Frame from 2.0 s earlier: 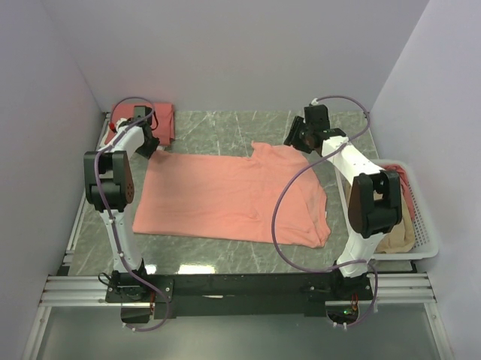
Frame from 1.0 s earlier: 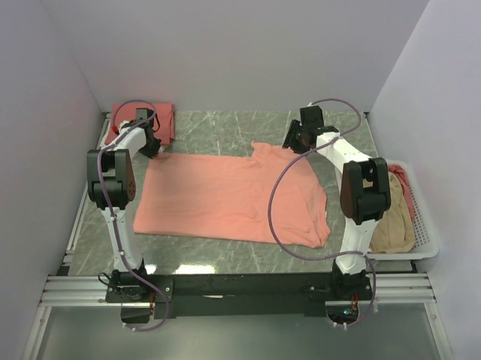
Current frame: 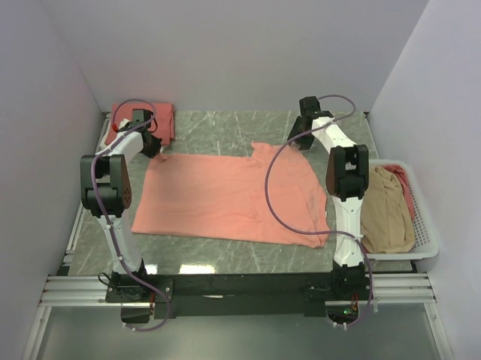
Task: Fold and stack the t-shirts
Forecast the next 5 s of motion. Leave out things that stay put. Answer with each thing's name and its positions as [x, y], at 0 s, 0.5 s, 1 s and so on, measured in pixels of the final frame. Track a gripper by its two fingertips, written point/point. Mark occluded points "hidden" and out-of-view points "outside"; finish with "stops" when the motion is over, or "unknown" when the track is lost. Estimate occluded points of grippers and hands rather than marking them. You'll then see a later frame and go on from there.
salmon pink t-shirt: [234, 196] [234, 196] [234, 196] [234, 196] [234, 196] [233, 194] [234, 180] [234, 188] [234, 194] stops
robot's left gripper: [158, 152]/[158, 152] [159, 152]/[159, 152] [158, 152]/[158, 152] [159, 151]/[159, 151] [157, 148]/[157, 148] [153, 144]/[153, 144] [150, 135]/[150, 135] [149, 154]/[149, 154] [144, 161]/[144, 161] [146, 169]/[146, 169] [146, 159]/[146, 159]
robot's right gripper: [290, 145]/[299, 149] [289, 148]/[289, 148] [288, 146]/[297, 150] [289, 145]/[298, 149] [285, 149]/[288, 150] [291, 146]/[291, 146] [301, 132]/[301, 132] [304, 154]/[304, 154] [304, 173]/[304, 173] [306, 182]/[306, 182] [305, 174]/[305, 174]

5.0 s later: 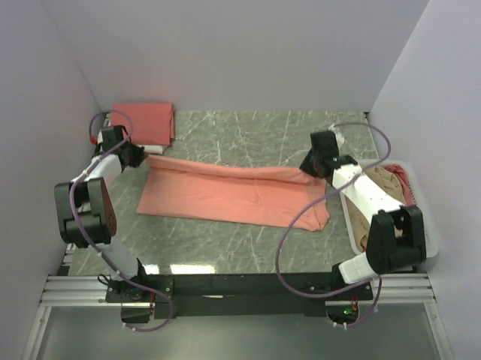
salmon pink t-shirt: [234, 193] [234, 183] [234, 188] [234, 193] [234, 195] stops
robot's left gripper: [146, 156]/[146, 156] [150, 137]/[150, 137] [154, 151]/[154, 151] [151, 160]/[151, 160] [146, 165]/[146, 165] [148, 178]/[148, 178] [145, 184]/[149, 174] [163, 168]/[170, 159] [225, 167]/[234, 163] [260, 171]/[269, 170] [268, 178]/[276, 179]
robot's right gripper: [305, 169]/[305, 169] [307, 142]/[307, 142] [307, 164]/[307, 164] [304, 174]/[304, 174] [307, 177]/[307, 177] [307, 187]/[307, 187] [300, 190]/[310, 196] [293, 165]/[305, 170] [290, 193]/[301, 196] [294, 193]/[296, 194] [298, 194]/[300, 195]

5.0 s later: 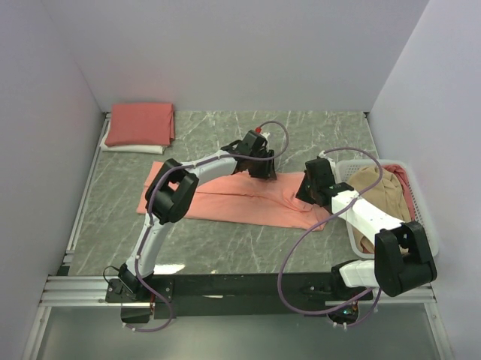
robot's left gripper: [268, 179]/[276, 179] [275, 181]/[277, 181] [273, 186]/[273, 186] [274, 184]/[274, 184] [272, 188]/[272, 188] [268, 191]/[268, 191] [267, 193]/[267, 193] [265, 196]/[265, 196] [260, 187]/[269, 187] [217, 186]/[221, 184] [208, 205]/[212, 204]
robot's right gripper: [298, 194]/[300, 195] [303, 194]/[307, 196] [300, 198]/[307, 201] [301, 199]/[304, 201] [305, 196]/[305, 196] [312, 206]/[312, 206] [310, 214]/[310, 214] [307, 218]/[308, 218] [306, 210]/[312, 213] [289, 202]/[295, 206] [280, 199]/[286, 202]

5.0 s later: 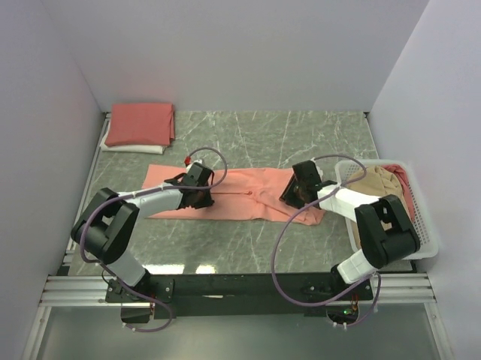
salmon pink t-shirt: [234, 194] [235, 201] [248, 210] [255, 210] [257, 209] [257, 209] [261, 191] stops
robot's left gripper: [208, 205]/[212, 204] [222, 218]/[225, 218] [260, 224]/[263, 223] [271, 217]/[276, 216] [264, 208]/[268, 207] [249, 238]/[250, 238] [255, 218]/[258, 217] [232, 175]/[237, 172] [225, 144]/[234, 141] [228, 144]/[235, 142] [231, 145]/[234, 143]
robot's right gripper: [280, 199]/[286, 202] [271, 174]/[278, 176] [266, 155]/[272, 157] [262, 148]/[272, 150] [270, 144]/[282, 147] [265, 166]/[276, 169] [258, 149]/[269, 152] [265, 142]/[279, 147] [258, 197]/[272, 199] [232, 226]/[246, 224] [222, 254]/[232, 251]

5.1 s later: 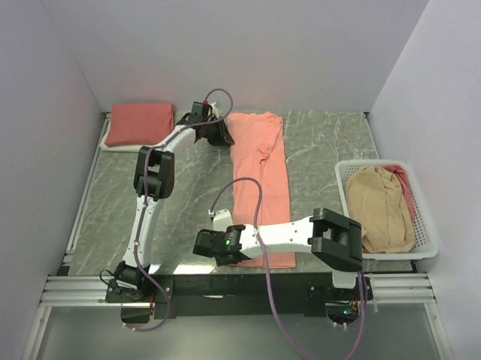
salmon pink t-shirt: [261, 191] [259, 189] [257, 188] [252, 188] [249, 189] [248, 189] [248, 189] [248, 189] [248, 189] [248, 189] [248, 194]
robot's left gripper: [231, 145]/[234, 143] [233, 144]/[234, 143] [231, 138]/[231, 138] [228, 135]/[228, 135] [222, 132]/[227, 128] [200, 137]/[206, 132] [198, 206]/[206, 202] [203, 245]/[210, 242] [205, 256]/[213, 253] [211, 259]/[217, 257] [217, 264]/[217, 264]
robot's right gripper: [224, 257]/[233, 253] [230, 257]/[230, 257] [237, 258]/[237, 258] [228, 258]/[228, 258] [211, 257]/[222, 253] [253, 233]/[264, 234] [276, 250]/[284, 253] [276, 256]/[284, 259] [274, 258]/[281, 260] [274, 259]/[280, 261] [276, 264]/[276, 264]

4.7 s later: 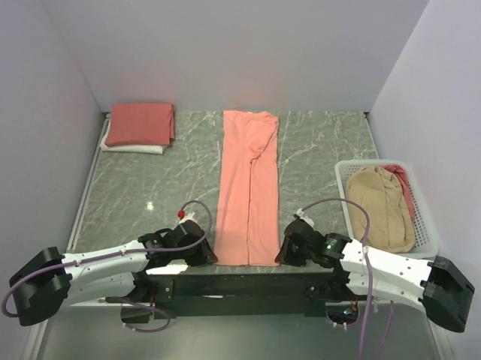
salmon pink t-shirt: [248, 189] [247, 197] [248, 183] [248, 171] [248, 167] stops
robot's left gripper: [213, 260]/[216, 259] [217, 271]/[217, 271] [228, 232]/[228, 232] [231, 181]/[231, 181] [225, 171]/[225, 171] [227, 163]/[227, 163] [224, 162]/[224, 162] [221, 164]/[226, 160] [204, 177]/[214, 169] [217, 184]/[222, 179] [214, 187]/[219, 182]
robot's right gripper: [277, 261]/[278, 261] [276, 270]/[276, 270] [271, 238]/[271, 238] [269, 188]/[269, 188] [270, 176]/[270, 176] [276, 172]/[276, 172] [277, 168]/[277, 168] [271, 166]/[278, 169] [261, 161]/[273, 164] [226, 175]/[233, 177] [218, 166]/[219, 167]

